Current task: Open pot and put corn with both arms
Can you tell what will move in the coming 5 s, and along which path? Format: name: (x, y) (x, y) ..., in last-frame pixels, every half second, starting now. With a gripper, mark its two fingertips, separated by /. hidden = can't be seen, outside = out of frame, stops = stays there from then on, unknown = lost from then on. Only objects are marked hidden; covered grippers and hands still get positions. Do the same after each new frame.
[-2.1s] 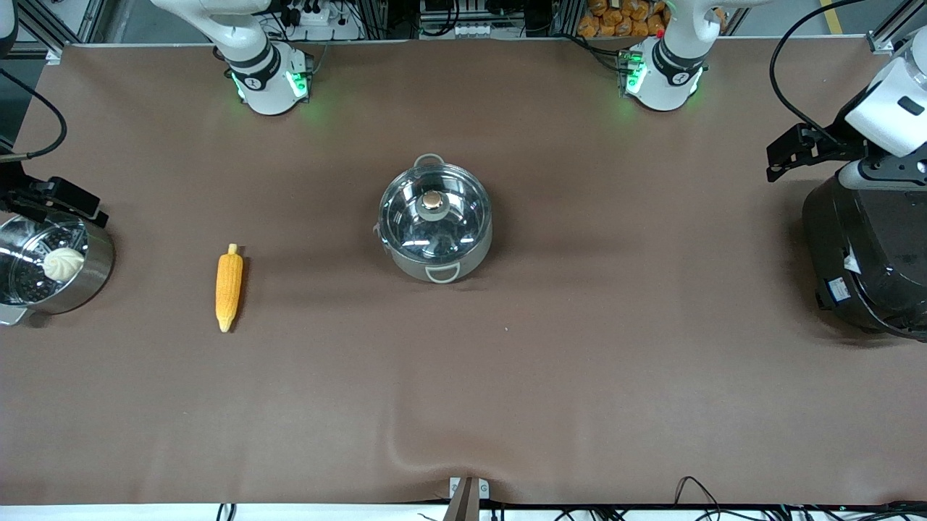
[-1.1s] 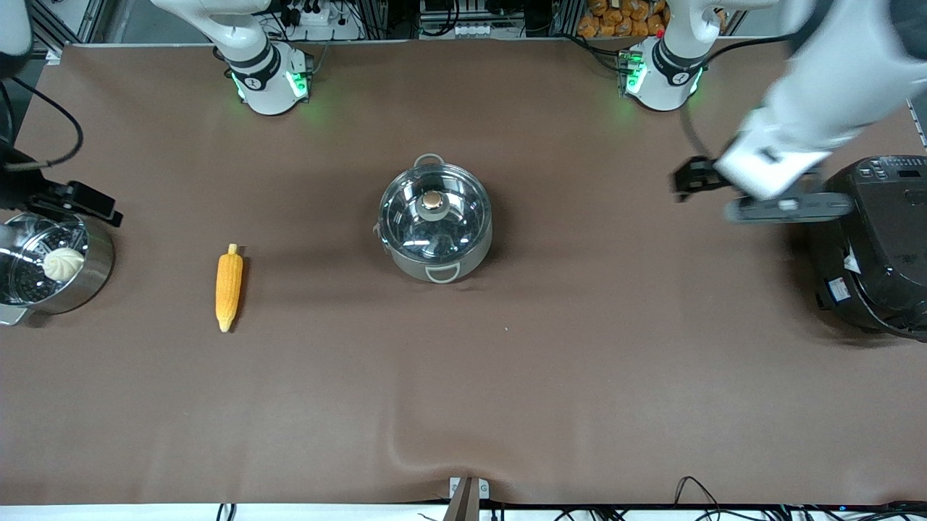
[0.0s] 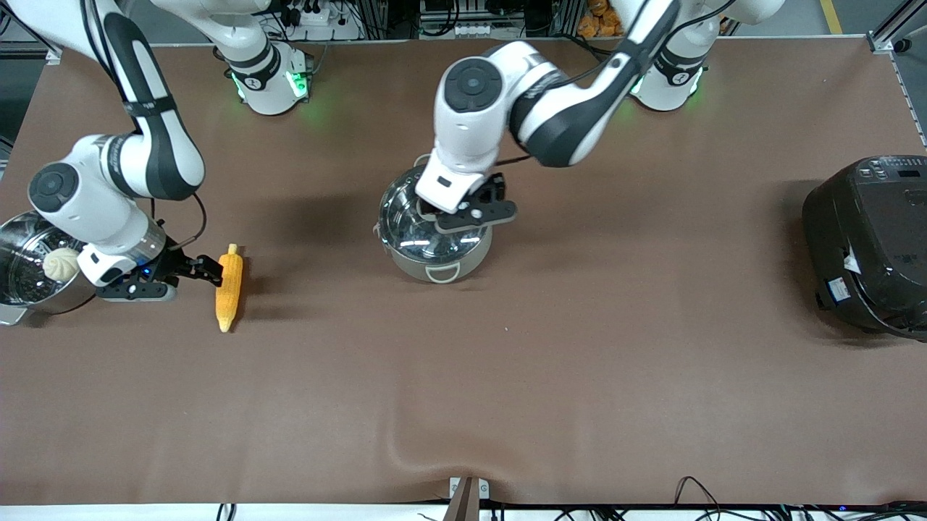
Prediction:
yellow corn cob: (229, 288) (229, 288) (229, 288) (229, 288) (228, 285) (223, 282) (211, 274) (276, 250) (346, 228) (391, 214) (412, 213)
glass pot lid: (435, 211) (435, 211) (435, 211) (435, 211) (437, 211) (446, 209) (490, 204) (591, 230) (624, 255) (635, 261) (635, 261)
robot's left gripper: (438, 215)/(482, 207) (412, 212)/(449, 203) (417, 210)/(442, 204) (420, 209)/(441, 203) (420, 208)/(441, 203) (428, 195)/(449, 189) (471, 191)/(495, 184) (588, 222)/(614, 217) (618, 254)/(640, 250) (632, 260)/(652, 256) (633, 262)/(652, 259)
robot's right gripper: (176, 283)/(217, 283) (188, 299)/(226, 297) (197, 298)/(234, 296) (221, 293)/(253, 290) (231, 293)/(246, 292) (217, 286)/(231, 285) (204, 281)/(220, 279) (272, 257)/(289, 258) (338, 234)/(356, 235) (390, 219)/(407, 222) (409, 226)/(425, 229)

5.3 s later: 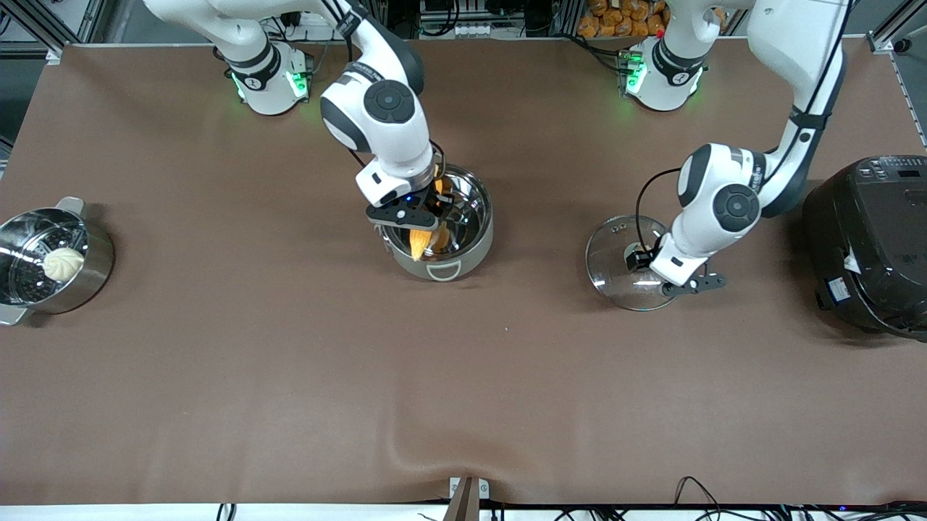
robot's left gripper: (634, 269)/(666, 264) (665, 273)/(710, 265) (696, 266)/(747, 256) (700, 253)/(753, 244) (703, 248)/(757, 238) (710, 251)/(763, 241) (715, 253)/(771, 243) (719, 253)/(775, 244) (720, 253)/(776, 244) (726, 253)/(782, 243) (743, 244)/(800, 238)
robot's right gripper: (417, 219)/(432, 221) (420, 221)/(435, 223) (426, 218)/(442, 221) (424, 213)/(451, 217) (415, 214)/(455, 221) (320, 205)/(369, 214) (128, 230)/(184, 234) (81, 242)/(136, 243) (70, 231)/(125, 231) (80, 222)/(133, 224) (85, 219)/(138, 221)

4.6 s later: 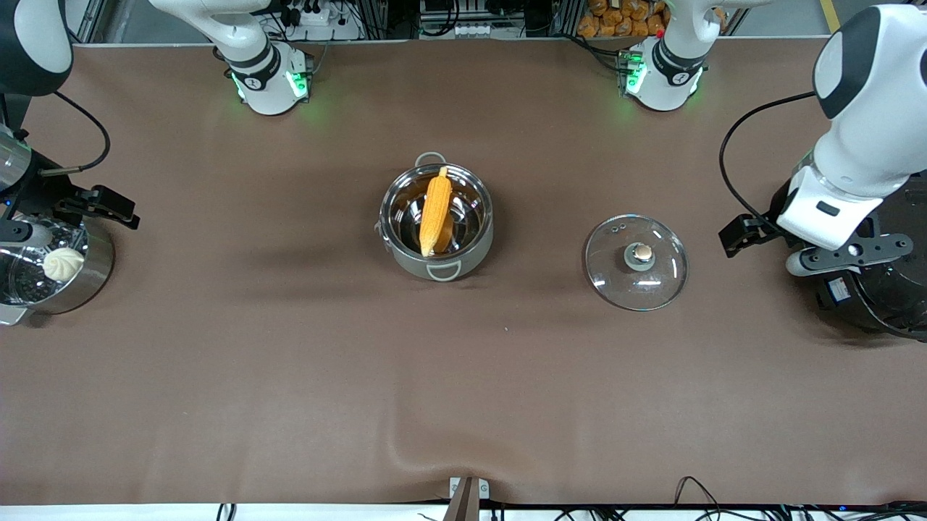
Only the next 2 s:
robot's left gripper: (730, 253)/(787, 243) (751, 230)/(810, 226) (755, 207)/(817, 207) (761, 193)/(824, 193) (761, 191)/(823, 192)

